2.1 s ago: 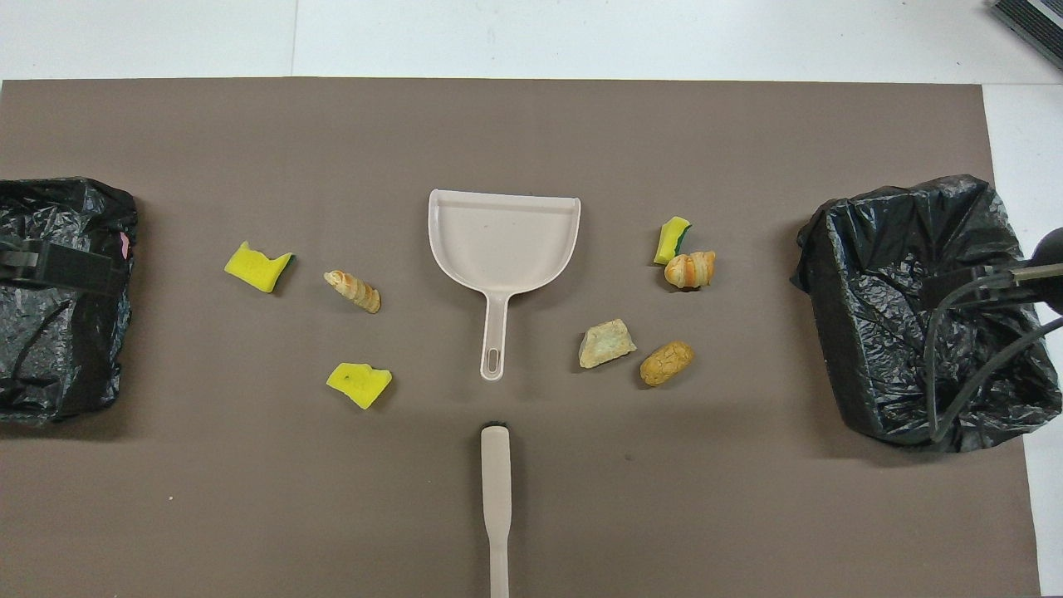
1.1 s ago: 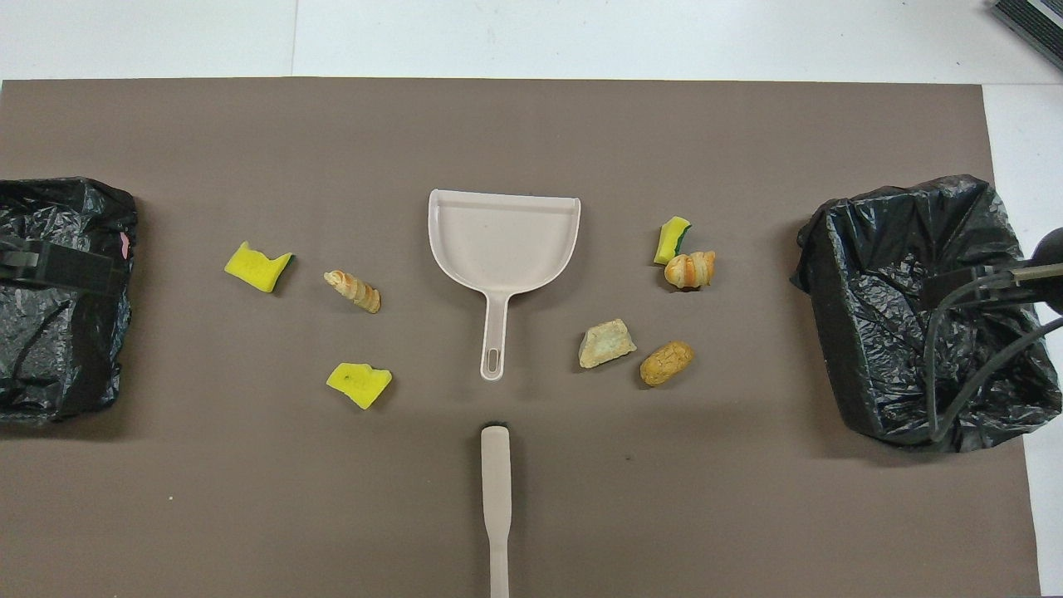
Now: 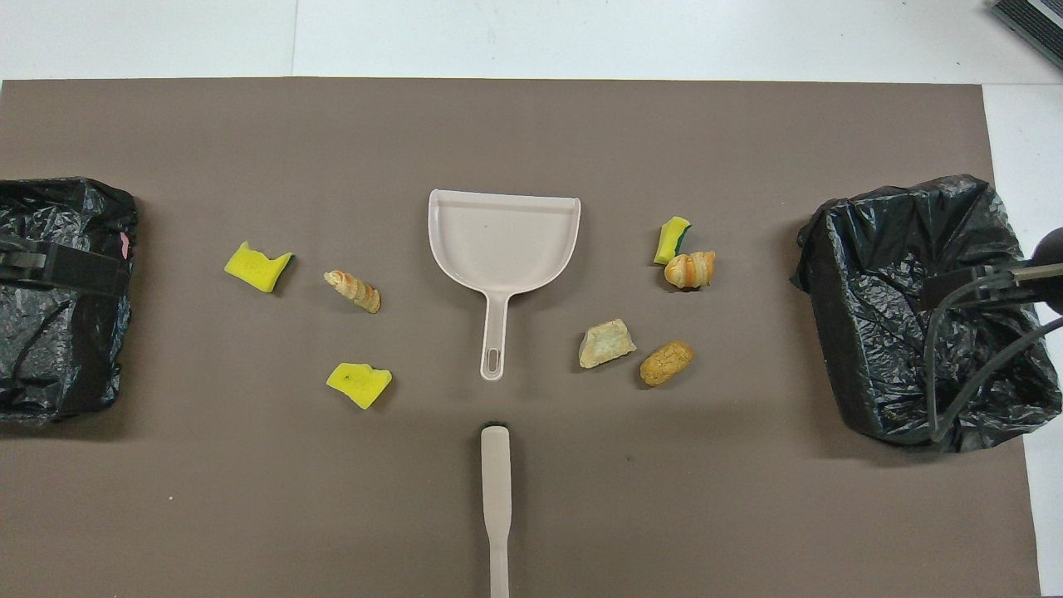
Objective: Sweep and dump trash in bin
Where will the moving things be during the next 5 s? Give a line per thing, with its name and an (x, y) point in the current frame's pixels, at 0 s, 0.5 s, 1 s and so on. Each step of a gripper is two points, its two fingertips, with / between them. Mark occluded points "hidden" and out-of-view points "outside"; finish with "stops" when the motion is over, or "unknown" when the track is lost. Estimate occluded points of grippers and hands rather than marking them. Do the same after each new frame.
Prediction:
beige hand brush: (497, 512) (497, 512) (497, 512) (497, 512) (497, 512) (497, 512) (497, 512) (497, 512) (493, 507) (438, 467) (363, 417)
robot's left gripper: (114, 282)/(13, 272) (118, 282)/(17, 272) (130, 286)/(30, 274) (274, 361)/(185, 346) (415, 459)/(340, 444) (490, 531)/(423, 515) (524, 562)/(459, 548) (530, 580)/(471, 569) (501, 575)/(483, 573) (446, 518)/(427, 519) (375, 462)/(356, 464)
robot's right gripper: (1019, 290)/(927, 297) (1019, 290)/(927, 297) (1019, 290)/(927, 297) (1019, 290)/(927, 297) (1019, 290)/(927, 297) (1019, 290)/(927, 297) (1020, 290)/(928, 297) (988, 302)/(901, 310) (885, 270)/(806, 281) (869, 260)/(792, 270) (785, 262)/(712, 261)

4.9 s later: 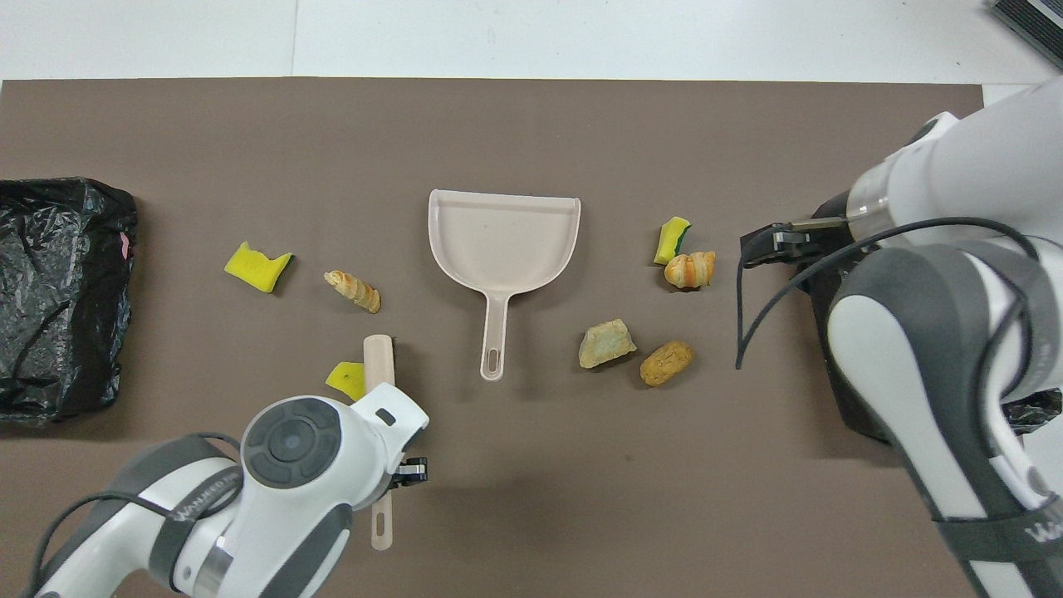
beige dustpan: (503, 256) (503, 256) (503, 256) (503, 256) (510, 259) (504, 257) (514, 251) (506, 287) (499, 303) (488, 306) (484, 310)
beige hand brush: (380, 432) (299, 355) (250, 290) (183, 276) (163, 281) (184, 288) (200, 301) (214, 325) (243, 336) (310, 343) (368, 354)
notched yellow sponge piece: (257, 266) (257, 264) (256, 260) (253, 258) (252, 257) (253, 258) (255, 259) (264, 262) (286, 263) (347, 266) (406, 267)
broad yellow sponge piece: (359, 384) (296, 331) (274, 304) (271, 299) (271, 299) (271, 299) (271, 299) (273, 301) (290, 301) (353, 302) (411, 301)
bread slice with striped crust: (352, 291) (352, 291) (352, 291) (352, 291) (352, 291) (352, 291) (352, 291) (352, 291) (354, 291) (387, 289) (444, 283)
robot's left gripper: (392, 477)/(373, 479) (305, 404)/(288, 406) (261, 332)/(242, 334) (194, 328)/(175, 330) (168, 330)/(149, 333) (192, 338)/(173, 340) (204, 352)/(185, 352) (222, 373)/(204, 374) (253, 382)/(234, 383) (322, 388)/(304, 390) (377, 400)/(360, 400)
robot's right gripper: (817, 256)/(743, 258) (669, 298)/(599, 293) (550, 347)/(486, 340) (534, 344)/(484, 341) (524, 344)/(496, 342) (525, 341)/(503, 344) (579, 331)/(559, 344) (604, 317)/(595, 338) (595, 311)/(590, 332) (585, 303)/(583, 325) (580, 306)/(578, 328)

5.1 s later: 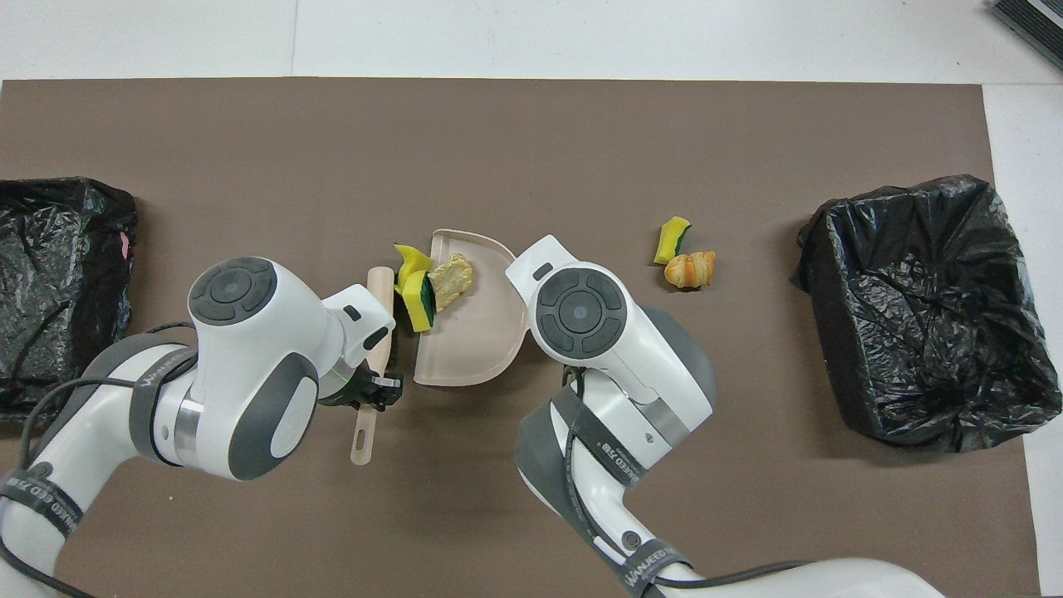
beige dustpan: (483, 311) (483, 311) (476, 305) (480, 304) (504, 286) (576, 258) (725, 227) (909, 244) (998, 310) (1021, 321) (1017, 301)
beige hand brush: (374, 355) (426, 369) (433, 373) (416, 377) (426, 402) (437, 455) (461, 508) (474, 529) (467, 523) stops
notched yellow sponge piece: (412, 267) (478, 284) (469, 284) (449, 279) (472, 258) (544, 226) (691, 194) (867, 211) (926, 283) (896, 310) (902, 307)
broad yellow sponge piece: (417, 301) (470, 320) (470, 316) (454, 305) (474, 294) (543, 270) (688, 239) (867, 258) (945, 324) (939, 327) (912, 321)
bread slice with striped crust: (450, 282) (501, 302) (498, 300) (486, 293) (510, 277) (583, 252) (728, 223) (906, 235) (974, 289) (931, 286) (894, 257)
robot's left gripper: (381, 402)/(364, 402) (429, 413)/(411, 410) (448, 418)/(430, 419) (425, 419)/(406, 421) (443, 456)/(423, 458) (452, 502)/(432, 505) (473, 569)/(454, 571) outside (485, 576)/(459, 580) (492, 527)/(429, 530) (423, 438)/(348, 436)
robot's right gripper: (580, 306)/(578, 328) (581, 307)/(579, 329) (577, 299)/(576, 320) (577, 298)/(576, 320) (599, 284)/(597, 306) (685, 259)/(682, 282) (837, 238)/(832, 261) (1051, 248)/(1048, 273) outside outside outside

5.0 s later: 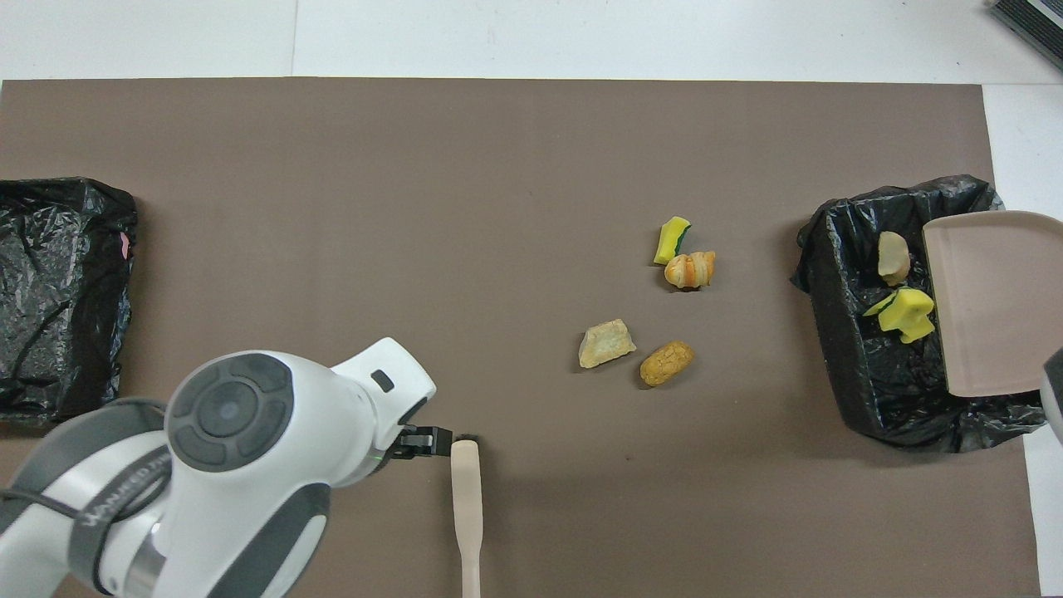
beige dustpan: (1020, 302) (952, 273) (833, 242) (714, 213) (569, 233) (480, 247) (465, 253) stops
notched yellow sponge piece: (902, 307) hidden (887, 287) hidden (887, 287) stops
robot's left gripper: (428, 442)/(354, 441) (346, 343)/(260, 340) (230, 306)/(133, 293) (215, 287)/(119, 271) (196, 277)/(100, 264) (177, 273)/(81, 261) (175, 272)/(80, 261) (176, 271)/(81, 260) (214, 239)/(124, 226) (354, 245)/(278, 229) (453, 290)/(387, 280)
robot's right gripper: outside outside (980, 263)/(969, 289) (804, 290)/(783, 304) (599, 326)/(576, 332) (496, 334)/(474, 336) (487, 333)/(450, 334) (509, 342)/(438, 341) (526, 462)/(452, 465) (522, 546)/(452, 550) (512, 568)/(448, 573)

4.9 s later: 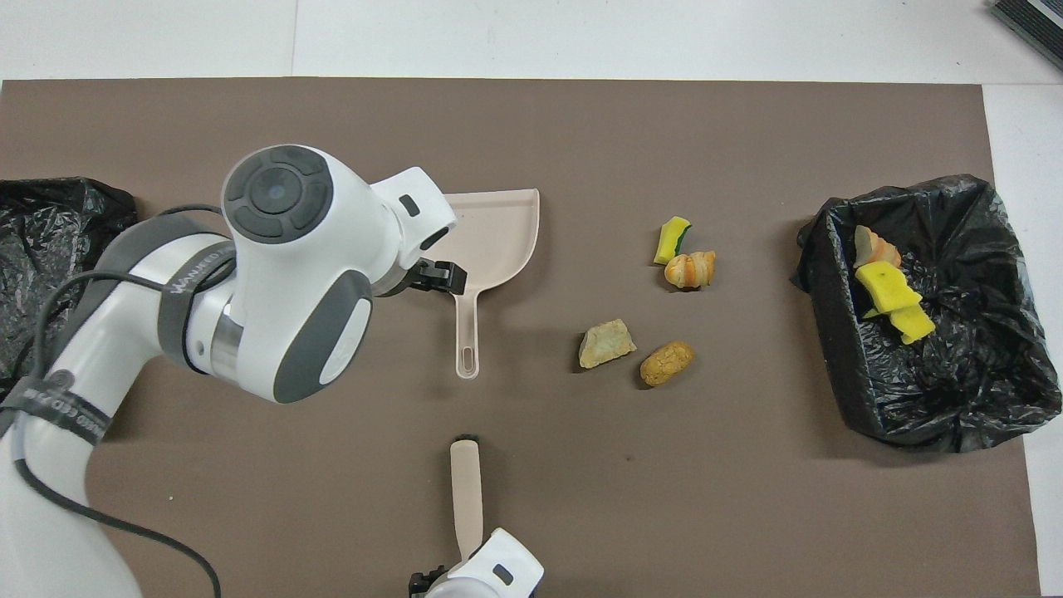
beige dustpan: (465, 254) (465, 254) (465, 254) (464, 256) (457, 245) (448, 247) (449, 263) (447, 286) (451, 318) (459, 347) (457, 356)
beige hand brush: (467, 518) (467, 518) (470, 517) (484, 512) (549, 470) (637, 399) (715, 332) (744, 293) (705, 290) (629, 313) (563, 344)
small yellow-green sponge piece: (673, 239) (673, 239) (673, 239) (673, 239) (673, 239) (673, 239) (673, 239) (673, 239) (653, 249) (582, 276) (507, 313)
small striped croissant: (691, 269) (691, 269) (691, 269) (691, 269) (691, 269) (691, 269) (691, 269) (691, 269) (666, 281) (594, 307) (522, 347)
robot's left gripper: (442, 283)/(374, 272) (473, 316)/(411, 305) (482, 319)/(422, 310) (482, 319)/(437, 311) (452, 314)/(431, 309) (413, 309)/(395, 297) (391, 309)/(379, 292) (366, 313)/(361, 293) (363, 343)/(360, 322) (374, 372)/(372, 350) (371, 379)/(370, 358)
robot's right gripper: (511, 566)/(446, 571) (501, 574)/(459, 578) (493, 578)/(469, 581) (493, 569)/(476, 570) (556, 522)/(537, 520) (644, 450)/(625, 449) (736, 371)/(717, 374) (774, 323)/(756, 327) (738, 321)/(721, 325) (649, 349)/(633, 355) (557, 408)/(541, 414)

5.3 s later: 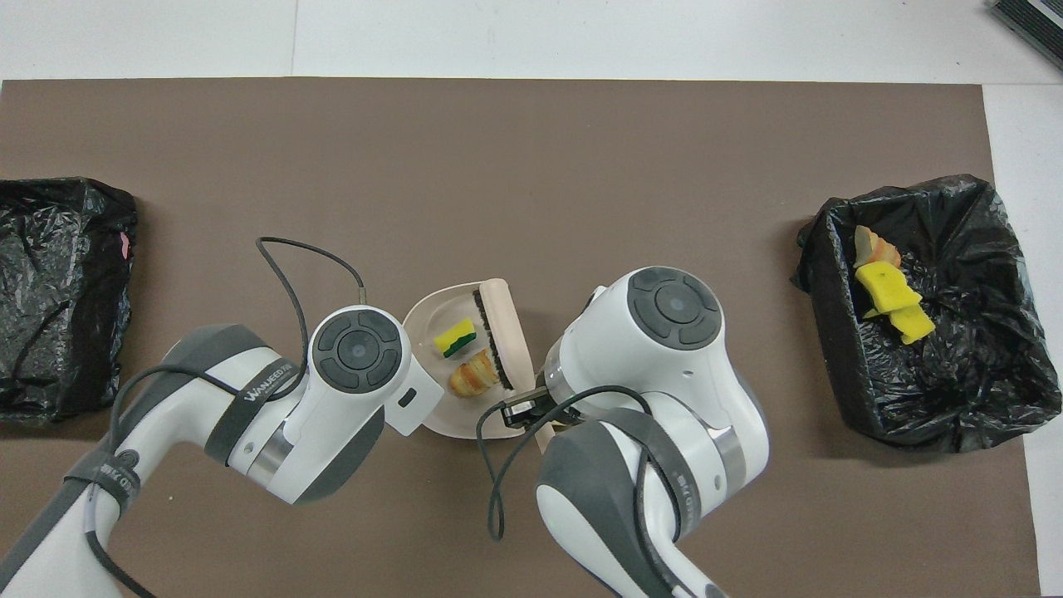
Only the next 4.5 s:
beige dustpan: (455, 362) (454, 364) (452, 370) (450, 374) (450, 374) (450, 374) (448, 372) (427, 353) (295, 294) (137, 263)
beige hand brush: (518, 365) (645, 371) (695, 392) (642, 412) (539, 412) (482, 401) (525, 410) (559, 411) (559, 419) (506, 446)
small yellow-green sponge piece: (455, 337) (454, 339) (452, 344) (450, 347) (445, 340) (450, 332) (475, 337) (456, 320) (328, 261) (170, 228)
small striped croissant: (473, 374) (473, 376) (471, 382) (468, 385) (449, 377) (421, 365) (424, 367) (407, 350) (276, 292) (120, 264)
pale bread chunk: hidden (548, 399) (548, 399) (539, 402) (496, 405) (446, 407) (451, 414) (433, 397) (301, 345) (147, 317)
golden-brown nugget: hidden (664, 362) (659, 363) (609, 374) (512, 379) (453, 373) (479, 379) (464, 362) (336, 309) (182, 279)
robot's left gripper: (370, 379)/(369, 358) (369, 380)/(368, 359) (365, 387)/(364, 366) (364, 390)/(363, 368) (364, 389)/(363, 368) (363, 389)/(362, 368) (363, 388)/(362, 367) (346, 370)/(345, 348) (204, 299)/(205, 276) (18, 278)/(17, 252)
robot's right gripper: (545, 413)/(528, 418) (666, 402)/(648, 402) (727, 444)/(709, 441) (646, 461)/(629, 459) (547, 458)/(530, 457) (472, 445)/(455, 444) (546, 454)/(528, 453) (572, 466)/(553, 466) (581, 479)/(561, 480) (518, 489)/(500, 489)

